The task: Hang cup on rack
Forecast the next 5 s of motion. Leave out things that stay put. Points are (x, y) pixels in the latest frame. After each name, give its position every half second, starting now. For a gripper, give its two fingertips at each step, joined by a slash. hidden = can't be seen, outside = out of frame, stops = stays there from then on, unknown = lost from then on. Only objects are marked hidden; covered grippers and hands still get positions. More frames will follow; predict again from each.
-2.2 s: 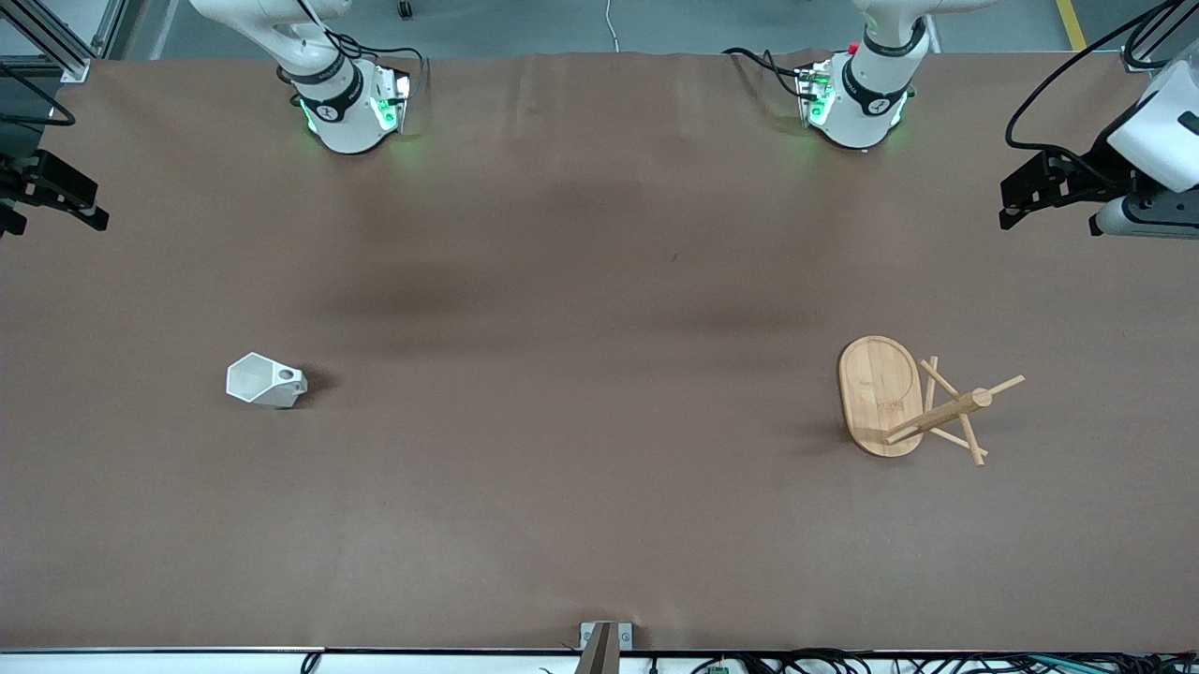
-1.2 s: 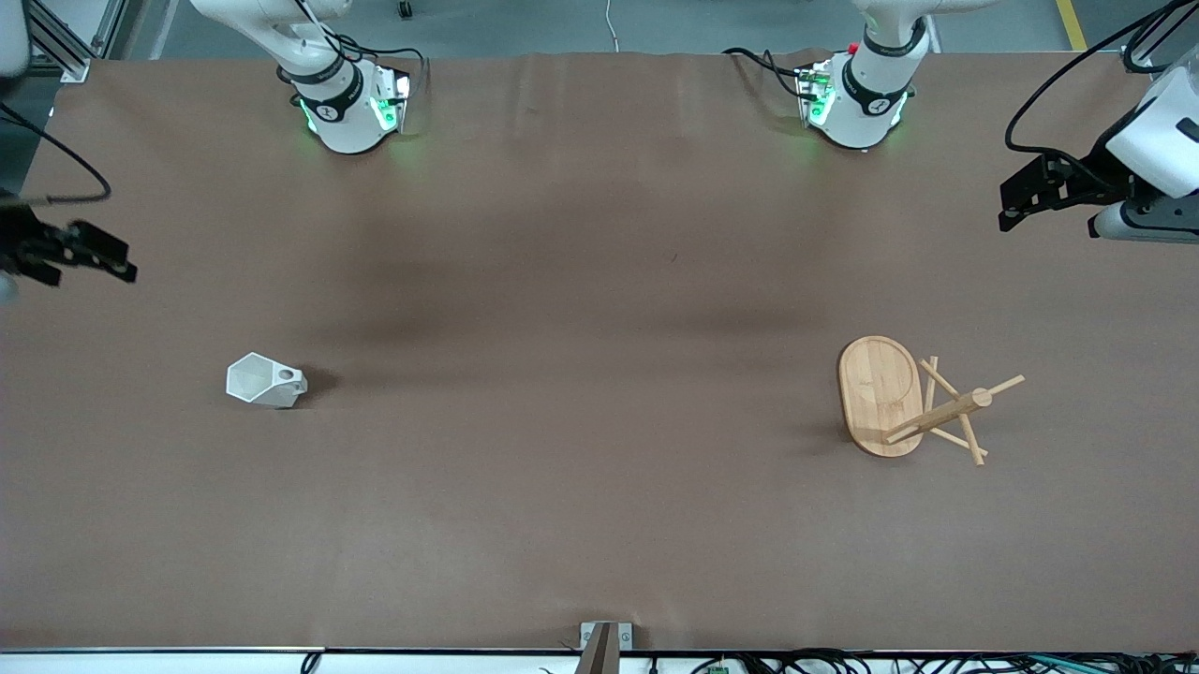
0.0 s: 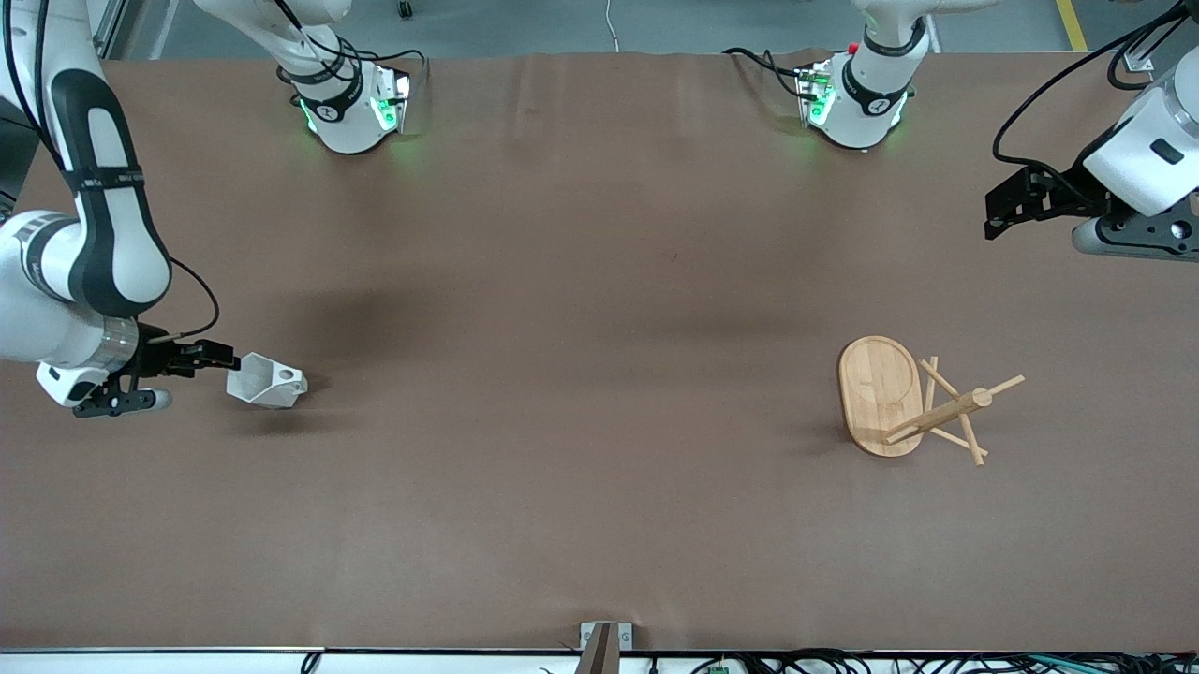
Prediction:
white faceted cup: (266, 380) (266, 380) (270, 378) (282, 365) (324, 342) (400, 321) (476, 278) (529, 240) (562, 207) (592, 177) (597, 170)
robot's left gripper: (990, 234)/(1070, 241) (991, 234)/(1071, 240) (996, 234)/(1077, 240) (997, 234)/(1077, 240) (986, 232)/(1067, 241) (872, 196)/(943, 229) (757, 157)/(809, 215) (670, 122)/(705, 187) (644, 105)/(673, 170) (638, 110)/(666, 174) (622, 121)/(648, 184)
robot's right gripper: (192, 370)/(235, 364) (206, 379)/(244, 374) (235, 379)/(248, 377) (236, 368)/(238, 367) (292, 343)/(294, 342) (374, 325)/(375, 324) (450, 286)/(451, 285) (522, 239)/(522, 237) (560, 205)/(561, 203) (568, 197)/(569, 195) (580, 182)/(580, 180)

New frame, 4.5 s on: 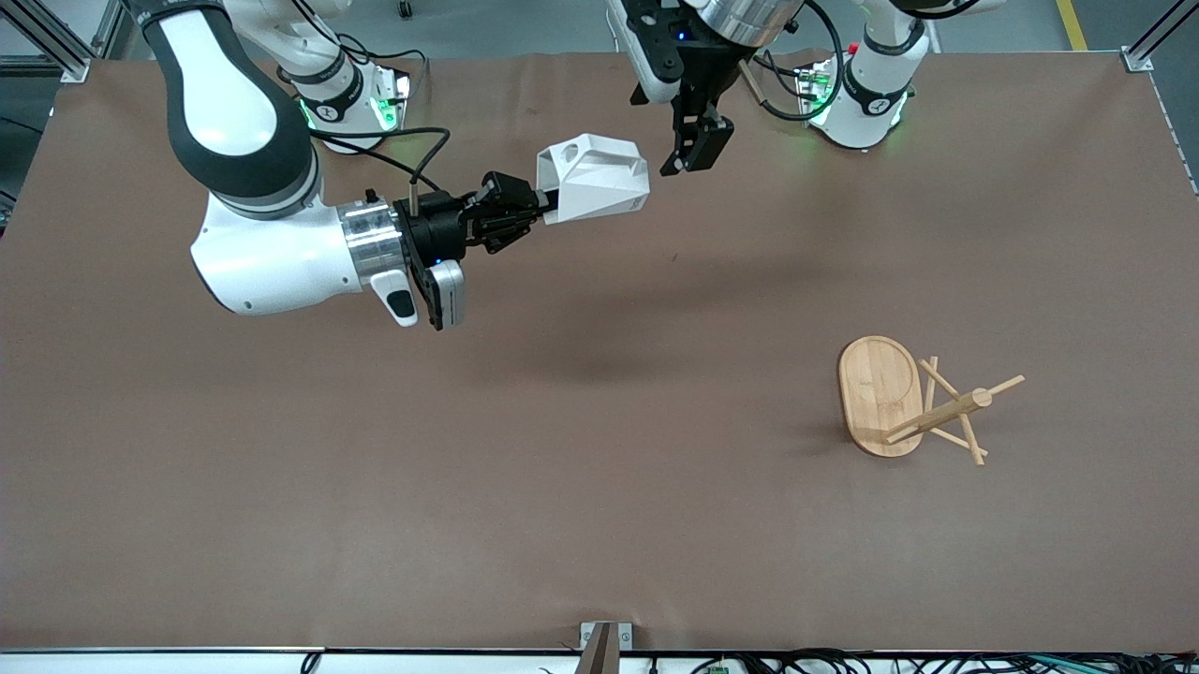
white faceted cup: (592, 178) (596, 171) (601, 164) (609, 167) (645, 207) (718, 268) (793, 313) (854, 343) (876, 340) (880, 334) (865, 335)
robot's left gripper: (638, 107)/(666, 172) (622, 121)/(649, 185) (621, 127)/(646, 186) (625, 142)/(645, 188) (656, 177)/(687, 220) (722, 235)/(766, 270) (796, 288)/(844, 311) (836, 302)/(884, 319) (849, 303)/(895, 314) (856, 305)/(897, 310) (843, 303)/(885, 312)
robot's right gripper: (567, 198)/(568, 196) (579, 183)/(579, 181) (581, 180)/(582, 178) (580, 182)/(582, 176) (537, 230)/(550, 195) (385, 266)/(424, 225) (236, 275)/(298, 249) (98, 283)/(167, 269) (27, 247)/(111, 247) stops

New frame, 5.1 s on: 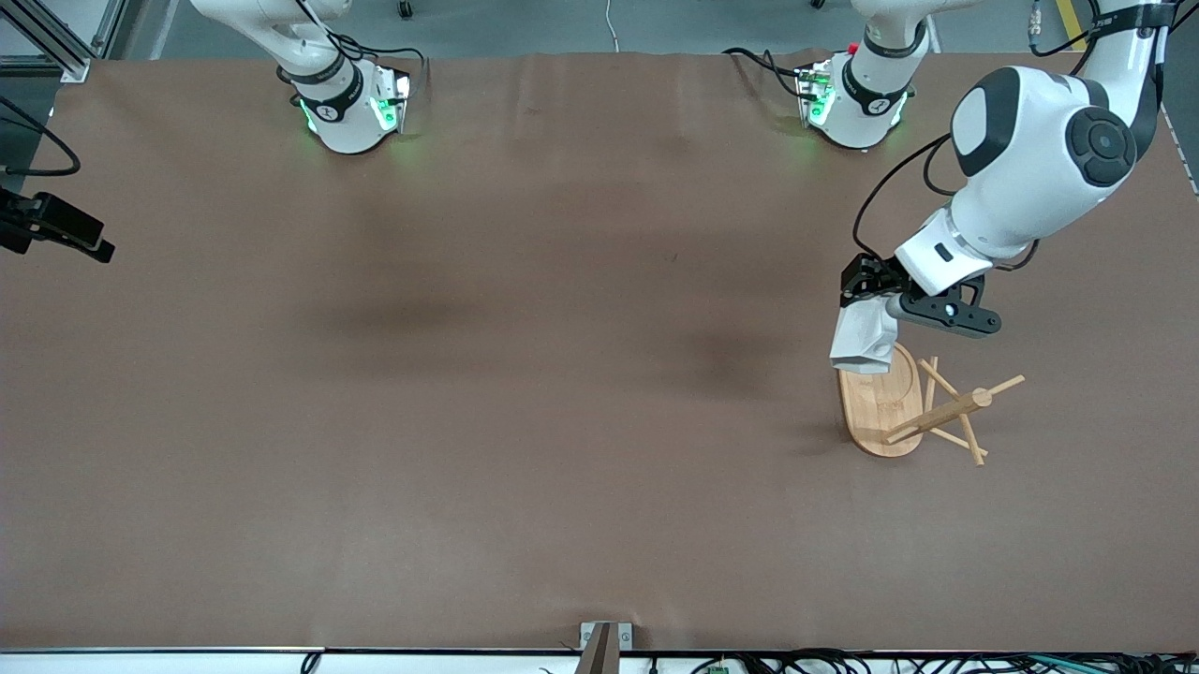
white faceted cup: (864, 335) (874, 341) (883, 347) (889, 349) (893, 353) (904, 365) (914, 377) (917, 389) (918, 401) stops
robot's left gripper: (845, 303)/(886, 313) (860, 310)/(900, 323) (869, 314)/(909, 328) (873, 317)/(913, 332) (878, 321)/(917, 338) (890, 331)/(928, 350) (900, 342)/(937, 360) (900, 345)/(953, 369) (896, 323)/(953, 339) (949, 282)/(1021, 292) (1002, 261)/(1083, 268)

